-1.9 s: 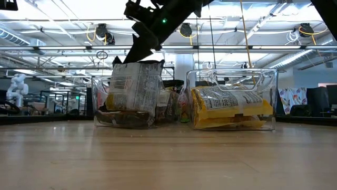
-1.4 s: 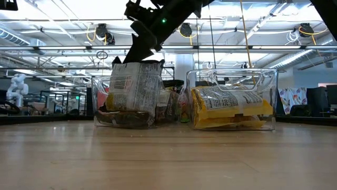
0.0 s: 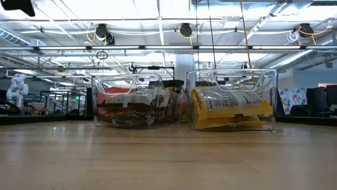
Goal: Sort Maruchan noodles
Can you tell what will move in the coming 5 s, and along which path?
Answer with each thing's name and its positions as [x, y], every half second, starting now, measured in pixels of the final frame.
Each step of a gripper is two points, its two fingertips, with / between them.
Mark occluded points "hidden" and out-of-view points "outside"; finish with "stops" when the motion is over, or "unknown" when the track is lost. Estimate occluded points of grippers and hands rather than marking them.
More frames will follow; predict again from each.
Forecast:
dark brown noodle packet: [130, 102] [130, 102] [130, 102] [130, 102] [130, 102] [135, 102] [141, 101] [147, 101] [147, 101] [145, 101] [135, 101]
clear bin of dark packets: [134, 101] [134, 101] [134, 101] [134, 101] [134, 101] [138, 100] [142, 100] [146, 100] [147, 100] [145, 100] [135, 100]
clear bin of yellow packets: [232, 99] [232, 99] [232, 99] [232, 99] [232, 99] [233, 99] [235, 99] [237, 99] [237, 99] [235, 99] [223, 99]
robot's left gripper: [33, 16]/[33, 16] [60, 33]/[60, 33] [78, 56]/[78, 56] [93, 90]/[93, 90] [103, 107]/[103, 107] [114, 113]/[114, 113] [115, 113]/[115, 113] [123, 107]/[123, 107] [109, 104]/[109, 104] [106, 85]/[106, 85] [104, 82]/[104, 82]
robot's right gripper: outside outside [225, 12]/[226, 12] [256, 39]/[257, 38] [262, 63]/[263, 61] [251, 70]/[252, 69] [246, 69]/[247, 68] [246, 69]/[247, 69] [262, 79]/[263, 78] [263, 106]/[263, 106] [253, 101]/[254, 101]

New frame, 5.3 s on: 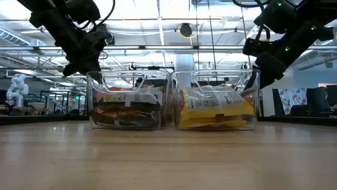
robot's left gripper: [104, 82]/[104, 82] [104, 82]/[104, 82] [102, 84]/[102, 84] [101, 85]/[101, 84] [101, 85]/[101, 84] [101, 85]/[101, 84] [101, 85]/[101, 84] [101, 85]/[101, 84] [101, 85]/[101, 84] [101, 84]/[102, 84] [100, 60]/[100, 60]
robot's right gripper: [242, 94]/[242, 94] [234, 89]/[235, 89] [237, 89]/[238, 88] [246, 91]/[248, 90] [241, 90]/[243, 88] [238, 100]/[240, 99] [227, 99]/[229, 99] [222, 94]/[224, 94] [214, 91]/[215, 92] [211, 86]/[213, 86] [225, 43]/[226, 44]

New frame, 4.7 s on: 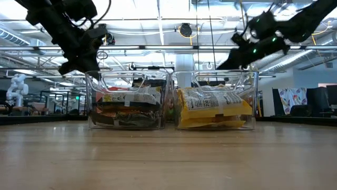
robot's left gripper: [102, 79]/[102, 79] [93, 51]/[93, 51] [69, 38]/[69, 38] [56, 30]/[56, 30] [54, 31]/[54, 31] [55, 28]/[55, 28] [71, 36]/[71, 36] [85, 51]/[84, 51] [87, 58]/[87, 58] [88, 69]/[88, 69] [88, 73]/[88, 73]
robot's right gripper: [215, 71]/[217, 72] [232, 34]/[233, 35] [244, 27]/[245, 28] [257, 25]/[257, 27] [270, 24]/[270, 27] [274, 24]/[274, 26] [261, 35]/[260, 37] [254, 46]/[254, 48] [253, 51]/[253, 53] [253, 62]/[253, 64] [253, 62]/[253, 65]

